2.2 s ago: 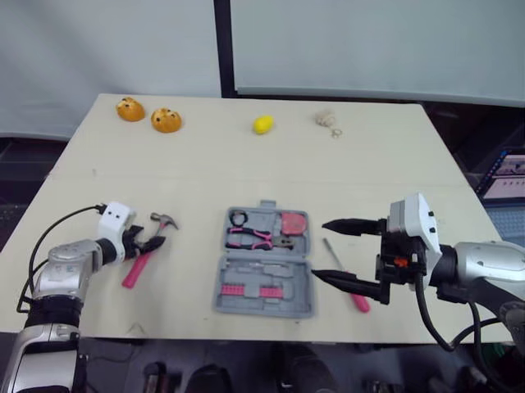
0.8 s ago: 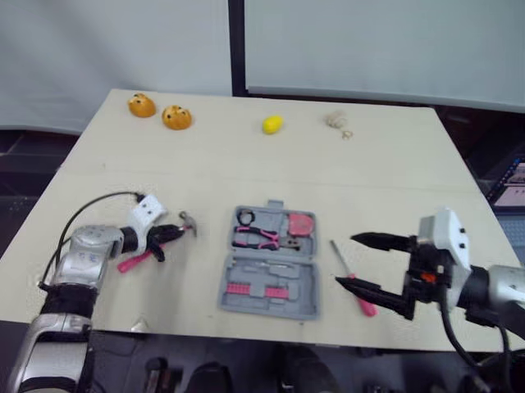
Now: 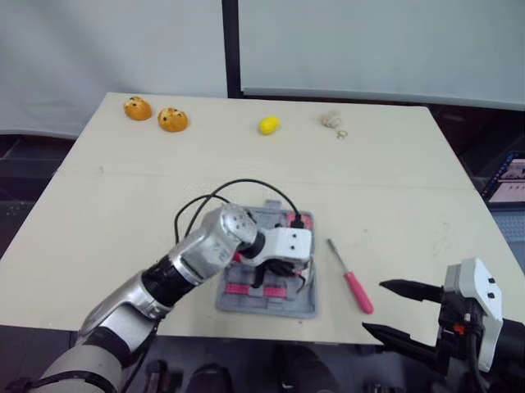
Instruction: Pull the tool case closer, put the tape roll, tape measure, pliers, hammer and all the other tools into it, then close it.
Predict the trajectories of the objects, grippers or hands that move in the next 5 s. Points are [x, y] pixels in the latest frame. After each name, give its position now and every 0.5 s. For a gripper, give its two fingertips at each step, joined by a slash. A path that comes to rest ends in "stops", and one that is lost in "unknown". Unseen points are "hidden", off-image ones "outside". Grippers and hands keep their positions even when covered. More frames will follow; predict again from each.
pink-handled hammer: [271, 264] [274, 278] [277, 278] [277, 279] [276, 278] [276, 279] [277, 282] stops
pink-handled screwdriver: [351, 278] [354, 280] [357, 281] [358, 282] [357, 281] [358, 282] [357, 285] [354, 286] [356, 285] stops
left gripper: [296, 268]/[296, 274] [298, 277]/[296, 282] [299, 276]/[299, 282] [269, 278]/[271, 287] [279, 271]/[281, 277] [275, 273]/[277, 278] [276, 275]/[277, 281] [274, 281]/[274, 287] [203, 254]/[207, 275] [138, 237]/[149, 266] [144, 238]/[156, 268]
right gripper: [379, 283]/[362, 324] [381, 282]/[363, 321] [379, 280]/[361, 319] [377, 276]/[358, 314] [377, 274]/[358, 313] [378, 278]/[358, 316] [379, 280]/[359, 318] [383, 281]/[363, 318] [438, 288]/[411, 316] [486, 292]/[456, 316] [482, 296]/[453, 318]

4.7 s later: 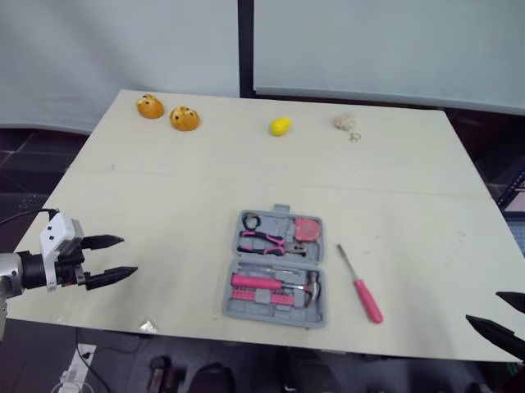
pink-handled hammer: [276, 285] [272, 284] [260, 283] stops
pink-handled screwdriver: [361, 286] [356, 282] [343, 275] [345, 276] [345, 275] [345, 274] [364, 277] [364, 280] [366, 281] [366, 281] [361, 279]
grey tool case: [277, 268] [273, 266] [261, 265] [262, 265] [262, 265] stops
left gripper: [125, 239]/[139, 268] [160, 238]/[167, 270] [203, 241]/[197, 282] [240, 241]/[228, 289] [243, 241]/[231, 289] [246, 240]/[233, 288] [247, 240]/[233, 288] [247, 238]/[234, 285] [239, 238]/[230, 285] [234, 237]/[227, 283] [235, 233]/[228, 280]
right gripper: [495, 293]/[465, 316] [470, 294]/[440, 317] [421, 284]/[388, 306] [359, 280]/[329, 293] [355, 276]/[334, 286] [351, 271]/[339, 278] [371, 276]/[358, 281] [381, 264]/[355, 276] [371, 255]/[371, 279] [361, 255]/[375, 282] [359, 265]/[355, 280]

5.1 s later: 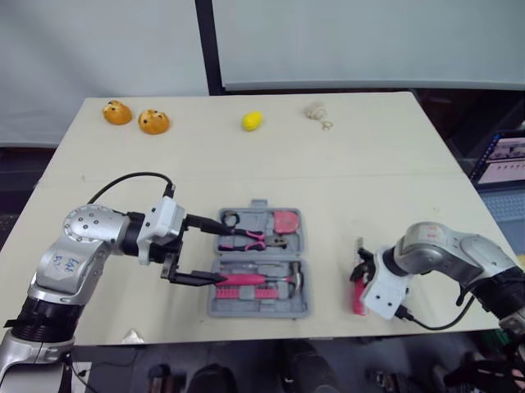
pink-handled screwdriver: [360, 279] [371, 285] [373, 280] [369, 276] [367, 275] [367, 275] [352, 277] [329, 281] [305, 285] [270, 297] [253, 303]
left gripper: [235, 232]/[228, 279] [239, 234]/[233, 281] [241, 235]/[235, 283] [245, 234]/[235, 278] [246, 231]/[237, 274] [245, 229]/[237, 273] [233, 236]/[223, 280] [213, 248]/[202, 292] [193, 260]/[180, 304] [187, 272]/[172, 314] [188, 277]/[172, 319]
right gripper: [358, 267]/[351, 279] [372, 275]/[364, 284] [374, 268]/[365, 275] [380, 261]/[358, 270] [387, 272]/[355, 280] [379, 276]/[348, 279] [357, 275]/[332, 278] [329, 277]/[313, 284] [302, 279]/[294, 290] [265, 291]/[260, 301] [247, 297]/[243, 307]

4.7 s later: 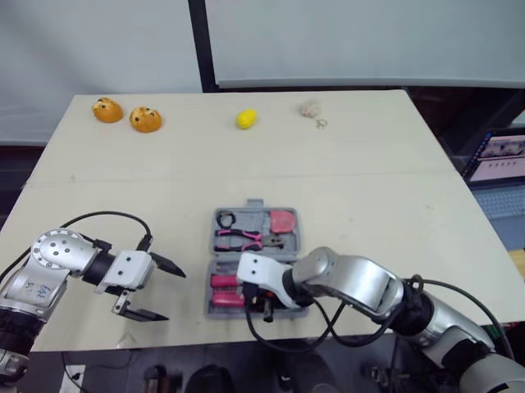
pink-handled hammer: [255, 279] [253, 278] [251, 278] [249, 278] [250, 279] [255, 279] [260, 279] [262, 278] [261, 281] [260, 289] [261, 296]
pink-handled screwdriver: [255, 302] [252, 303] [250, 305] [249, 305] [249, 306] [253, 306] [257, 305] [259, 304] [259, 307] [258, 317] [259, 325]
grey tool case: [256, 262] [254, 261] [252, 260] [250, 261] [250, 263] [255, 262] [260, 261] [262, 260] [262, 263] [260, 271] [261, 277]
left gripper: [186, 277]/[170, 318] [190, 277]/[173, 319] [194, 277]/[176, 320] [197, 275]/[180, 318] [199, 267]/[185, 306] [201, 262]/[195, 284] [203, 256]/[204, 261] [217, 254]/[215, 259] [224, 255]/[219, 260] [222, 263]/[217, 268] [222, 270]/[217, 275]
right gripper: [249, 296]/[245, 305] [246, 298]/[241, 308] [242, 299]/[237, 308] [236, 297]/[235, 301] [243, 297]/[242, 301] [282, 277]/[282, 282] [322, 258]/[321, 262] [308, 254]/[309, 258] [300, 256]/[302, 260] [300, 263]/[301, 267] [301, 269]/[302, 273]

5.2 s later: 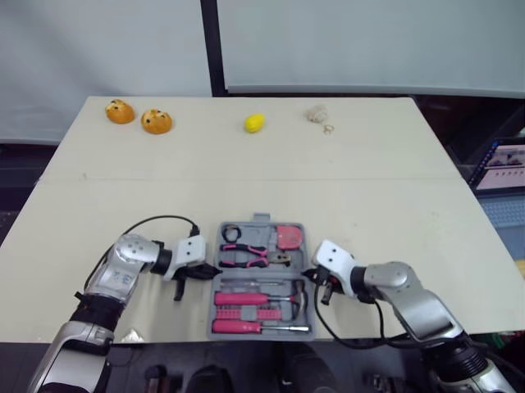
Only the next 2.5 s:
left gripper: [223, 271]/[217, 276] [223, 271]/[217, 276] [219, 289]/[215, 294] [230, 304]/[226, 309] [234, 309]/[231, 314] [235, 307]/[231, 313]
right gripper: [301, 272]/[303, 276] [302, 272]/[304, 276] [328, 247]/[317, 259] [309, 237]/[306, 244] [294, 234]/[294, 238] [282, 236]/[282, 240]

